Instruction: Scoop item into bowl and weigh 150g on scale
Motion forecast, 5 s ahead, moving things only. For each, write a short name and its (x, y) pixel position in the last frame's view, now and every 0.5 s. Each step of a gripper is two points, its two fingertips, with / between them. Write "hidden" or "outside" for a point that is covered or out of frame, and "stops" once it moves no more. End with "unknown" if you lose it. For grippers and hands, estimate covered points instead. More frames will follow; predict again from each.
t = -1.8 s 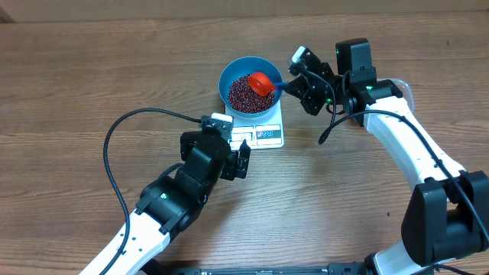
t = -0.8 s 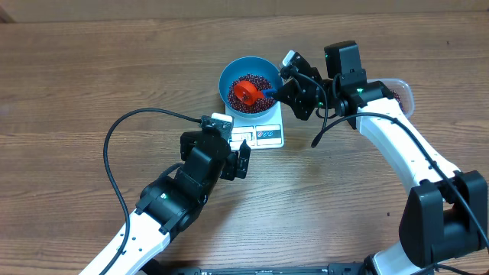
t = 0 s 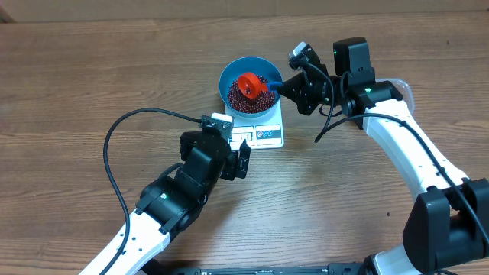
red scoop with blue handle: (256, 86) (256, 82) (257, 77) (296, 61) (348, 62) (389, 76) (416, 87) (407, 88) (402, 95) (387, 105) (384, 106)
robot's right gripper: (283, 87)/(283, 87) (283, 84)/(283, 84) (285, 81)/(285, 81) (316, 68)/(316, 68) (375, 76)/(375, 76) (411, 90)/(411, 90) (430, 97)/(430, 97) (421, 97)/(421, 97) (423, 93)/(423, 93) (404, 107)/(404, 107) (395, 106)/(414, 125)

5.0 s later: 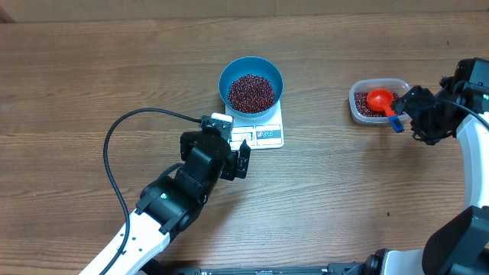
robot's right gripper: (395, 106)/(414, 125) (385, 120)/(418, 138) (398, 120)/(441, 127) stops

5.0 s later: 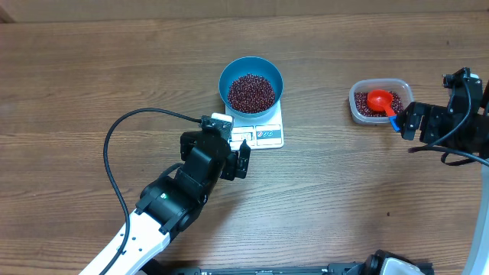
robot's left gripper: (204, 134)/(244, 143) (204, 134)/(244, 143) (204, 134)/(244, 143) (201, 140)/(240, 150) (179, 151)/(219, 160) (172, 142)/(212, 152) (152, 135)/(194, 142) (138, 132)/(183, 139) (125, 143)/(170, 146) (121, 149)/(165, 149) (120, 152)/(164, 151)

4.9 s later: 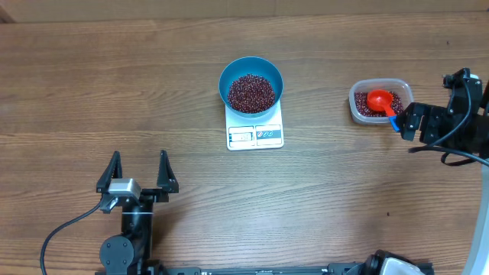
robot's left gripper: (120, 152)/(163, 151) (124, 156)/(167, 155) (131, 160)/(173, 162) stops
robot's right gripper: (398, 121)/(441, 128) (398, 121)/(441, 128) (398, 121)/(441, 128) (398, 121)/(441, 128) (398, 121)/(441, 128) (398, 121)/(441, 128) (398, 121)/(441, 128) (398, 121)/(441, 128) (399, 120)/(442, 127) (402, 105)/(448, 109) (393, 104)/(437, 103)

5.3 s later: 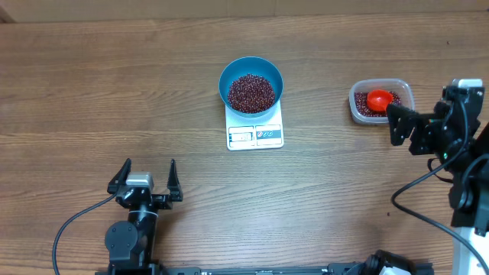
robot's right gripper: (389, 108)/(434, 104) (383, 114)/(428, 107) (378, 121)/(425, 111) (361, 136)/(405, 122) (357, 146)/(402, 131) (347, 158)/(388, 144) (342, 161)/(381, 148) (335, 166)/(373, 150) stops

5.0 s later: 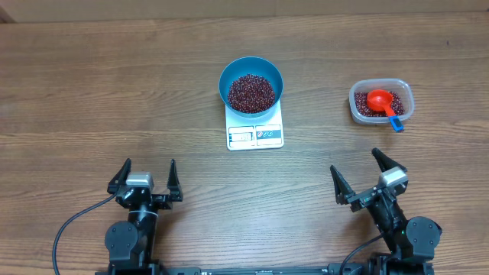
robot's right gripper: (334, 167)/(372, 150) (334, 167)/(372, 150) (334, 167)/(372, 150) (348, 158)/(389, 149) (361, 152)/(402, 153) (354, 154)/(395, 152) stops

